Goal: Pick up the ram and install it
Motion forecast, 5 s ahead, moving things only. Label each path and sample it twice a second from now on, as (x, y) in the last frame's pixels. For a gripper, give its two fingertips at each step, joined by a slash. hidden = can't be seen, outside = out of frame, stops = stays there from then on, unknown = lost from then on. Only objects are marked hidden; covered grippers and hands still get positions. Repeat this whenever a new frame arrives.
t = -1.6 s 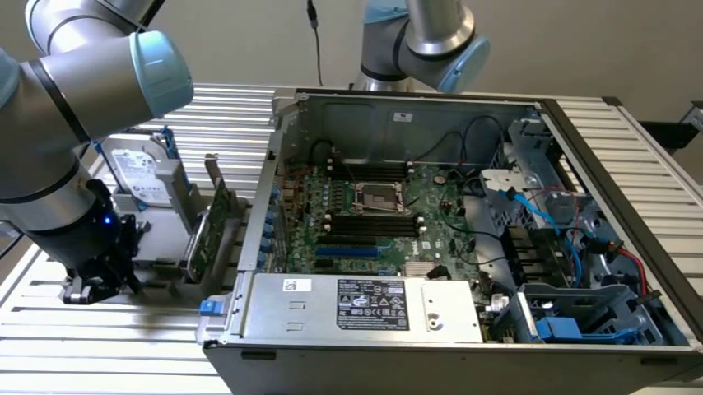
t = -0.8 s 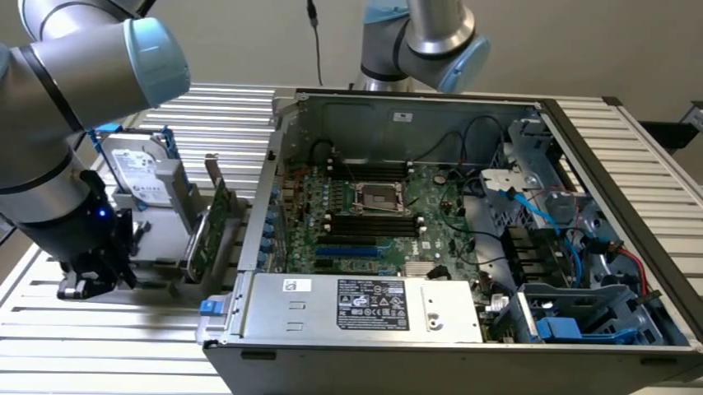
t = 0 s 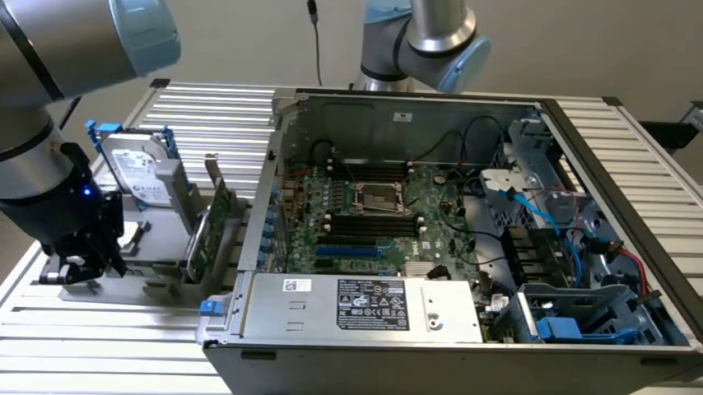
green RAM stick: (99, 273) (91, 262) (84, 251) (82, 244) (85, 240) (88, 234) (91, 226) (94, 217) (97, 206) (102, 199) (110, 193)
gripper: (115, 271)/(114, 274) (109, 261)/(108, 263) (104, 252)/(102, 254) (104, 247)/(103, 249) (108, 244)/(107, 247) (110, 238)/(109, 240) (112, 229)/(111, 231) (116, 219)/(115, 222) (119, 209)/(118, 212) (124, 200)/(123, 203) (136, 196)/(135, 199)

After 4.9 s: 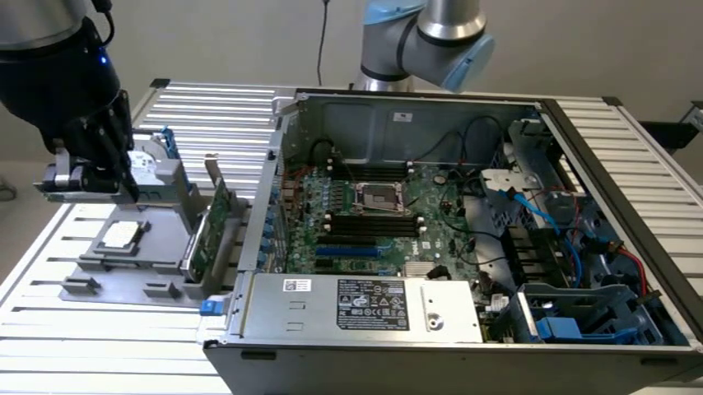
green RAM stick: (107, 193) (123, 193) (139, 192) (155, 192) (169, 191) (184, 191) (199, 190) (214, 189) (228, 186) (243, 180) (261, 176)
gripper: (132, 197)/(131, 200) (150, 195)/(149, 198) (165, 195)/(165, 197) (180, 194)/(179, 197) (194, 193)/(194, 196) (208, 192)/(208, 195) (222, 191)/(222, 194) (236, 190)/(236, 193) (251, 187)/(252, 190) (266, 180)/(266, 183) (283, 174)/(283, 177)

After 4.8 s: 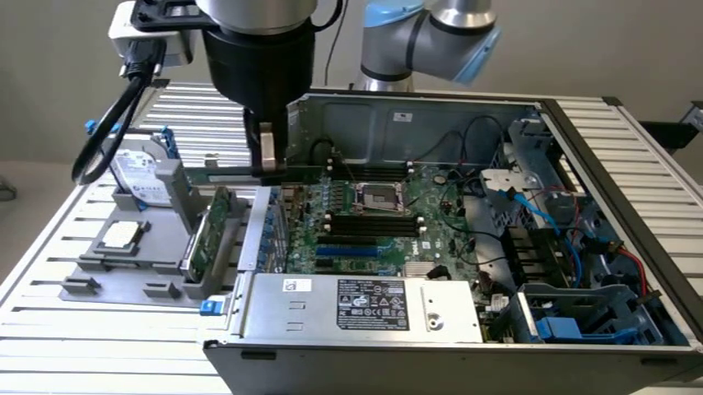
green RAM stick: (253, 177) (272, 174) (292, 172) (312, 169) (328, 166) (339, 162) (350, 158) (361, 153) (368, 151) (372, 147) (376, 141)
gripper: (276, 176)/(276, 179) (295, 172)/(295, 175) (316, 170)/(316, 172) (333, 168)/(334, 171) (349, 168)/(350, 171) (365, 168)/(366, 171) (372, 161)/(373, 163) (375, 154)/(376, 156) (381, 151)/(381, 154) (385, 148)/(385, 150) (386, 140)/(386, 143)

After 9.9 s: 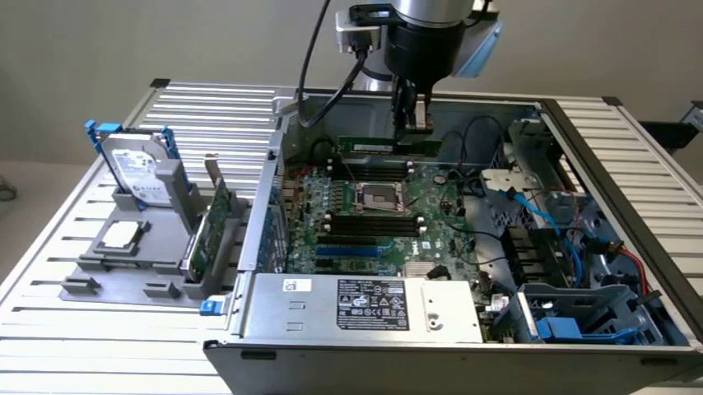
green RAM stick: (389, 146) (389, 147) (388, 147) (388, 148) (387, 150) (386, 155) (385, 159) (383, 164) (382, 169) (382, 173) (382, 178)
gripper: (399, 149)/(399, 151) (398, 149)/(398, 151) (397, 149)/(398, 151) (397, 149)/(398, 151) (397, 149)/(398, 151) (395, 152)/(395, 154) (392, 161)/(393, 163) (391, 167)/(392, 169) (392, 170)/(392, 172) (392, 175)/(393, 177) (392, 180)/(392, 182)

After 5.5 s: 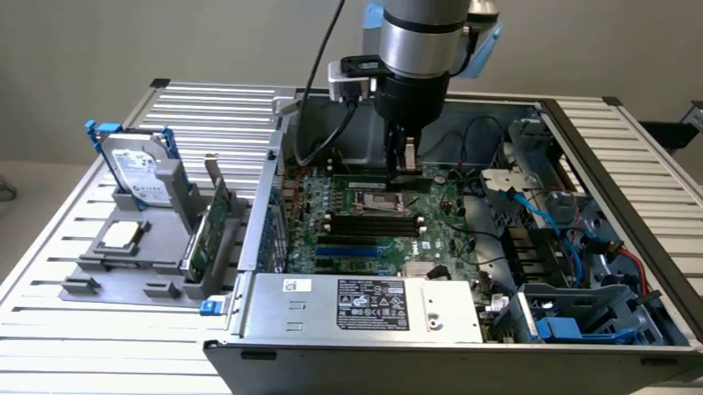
green RAM stick: (382, 184) (382, 188) (382, 192) (382, 196) (382, 201) (380, 206) (379, 210) (377, 214) stops
gripper: (392, 185)/(392, 187) (392, 190)/(392, 192) (392, 195)/(392, 197) (391, 199)/(392, 201) (391, 203)/(391, 205) (389, 207)/(390, 209) (386, 211)/(387, 213) (385, 215)/(385, 217) (383, 218)/(384, 220) stops

